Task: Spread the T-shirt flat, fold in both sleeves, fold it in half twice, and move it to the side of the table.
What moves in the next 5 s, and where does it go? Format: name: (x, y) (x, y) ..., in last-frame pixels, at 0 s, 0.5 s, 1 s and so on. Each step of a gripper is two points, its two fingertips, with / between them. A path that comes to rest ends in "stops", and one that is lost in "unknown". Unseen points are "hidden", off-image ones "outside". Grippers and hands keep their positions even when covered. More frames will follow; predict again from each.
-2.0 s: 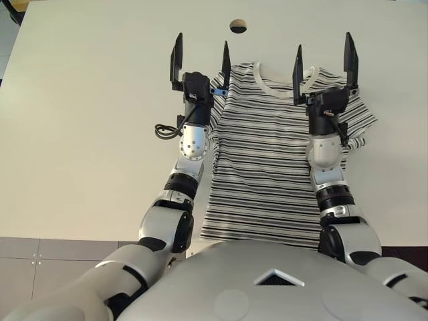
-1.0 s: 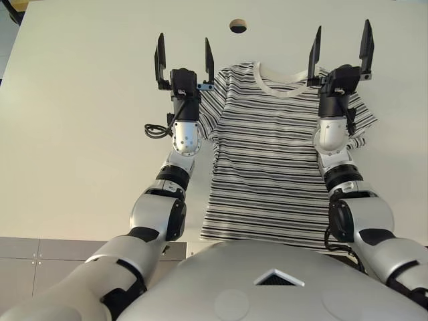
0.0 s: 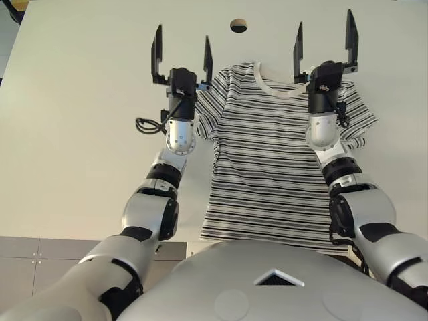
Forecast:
black and white striped T-shirt: (280, 154) (280, 154) (272, 151) (267, 149) (267, 149) (267, 149) (267, 149) (267, 149) (267, 149) (269, 150) (271, 151)
left gripper: (160, 24)/(207, 35) (205, 52)/(218, 77) (208, 65)/(209, 96) (183, 69)/(186, 100) (160, 75)/(163, 105) (176, 78)/(174, 109) (182, 86)/(180, 110) (183, 98)/(181, 106) (185, 95)/(184, 101) (203, 78)/(202, 84) (227, 85)/(228, 95)
right gripper: (301, 21)/(349, 9) (385, 6)/(405, 7) (401, 7)/(427, 6) (387, 18)/(427, 11) (383, 28)/(427, 21) (376, 33)/(427, 27) (371, 37)/(427, 32) (371, 37)/(427, 33) (372, 39)/(427, 35) (368, 47)/(427, 41) (379, 47)/(427, 41)

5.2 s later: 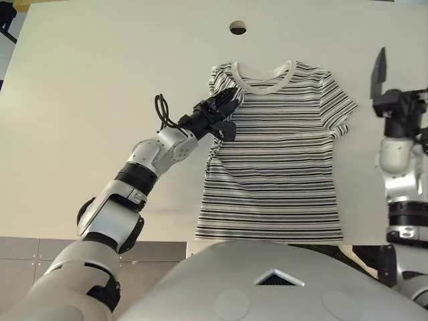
left gripper: (237, 88)/(239, 100) (214, 42)/(231, 69) (132, 1)/(180, 25) (129, 6)/(175, 33) (132, 8)/(177, 35) (134, 11)/(179, 39) (138, 18)/(180, 45) (149, 25)/(189, 52) (160, 51)/(192, 80) (193, 136)/(199, 163) (215, 190)/(208, 210)
right gripper: (384, 47)/(427, 40) (385, 71)/(408, 40) (349, 106)/(355, 76) (345, 112)/(349, 84) (342, 110)/(344, 93) (342, 106)/(341, 98) (345, 92)/(345, 85) (316, 87)/(316, 77) (315, 103)/(324, 83) (336, 161)/(341, 136) (339, 203)/(336, 184)

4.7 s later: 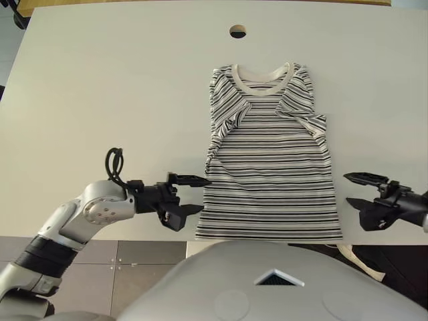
black and white striped T-shirt: (267, 155) (267, 155) (267, 155) (268, 146) (270, 124) (271, 107) (268, 105) (267, 105) (265, 113) (259, 127) (251, 141)
left gripper: (212, 182)/(204, 207) (217, 196)/(210, 212) (221, 209)/(217, 217) (222, 190)/(220, 193) (218, 121)/(219, 125) (214, 71)/(217, 75) (198, 60)/(207, 67) (164, 35)/(186, 50) (129, 19)/(169, 38) (123, 17)/(167, 38) (124, 19)/(168, 41)
right gripper: (346, 199)/(343, 175) (334, 207)/(331, 191) (322, 215)/(319, 206) (320, 191)/(319, 186) (334, 120)/(336, 114) (336, 68)/(341, 61) (322, 63)/(332, 50) (316, 62)/(331, 41) (312, 133)/(315, 115) (296, 143)/(297, 125) (277, 137)/(278, 119)

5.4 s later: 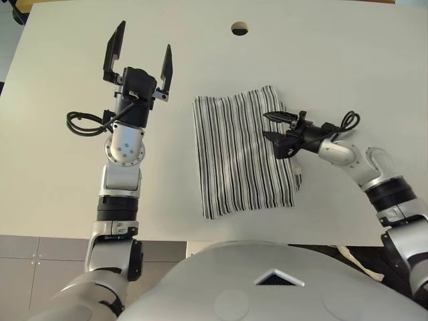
black and white striped T-shirt: (245, 153) (254, 151) (254, 150) (254, 150) (254, 150) (254, 149) (253, 144) (253, 133) (257, 118) (263, 104) (299, 96)
left gripper: (124, 20)/(169, 43) (163, 102)/(183, 130) (204, 169)/(204, 195) (220, 185)/(215, 205) (225, 190)/(220, 201) (224, 193)/(221, 197) (218, 172)/(215, 177) (214, 136)/(213, 141) (186, 96)/(199, 103) (141, 56)/(175, 64) (108, 25)/(159, 35)
right gripper: (262, 132)/(263, 114) (298, 135)/(308, 115) (303, 183)/(302, 161) (299, 192)/(295, 170) (296, 187)/(292, 171) (294, 184)/(290, 178) (297, 175)/(294, 169) (298, 140)/(296, 132) (285, 115)/(288, 104) (267, 104)/(278, 91) (253, 96)/(269, 80)

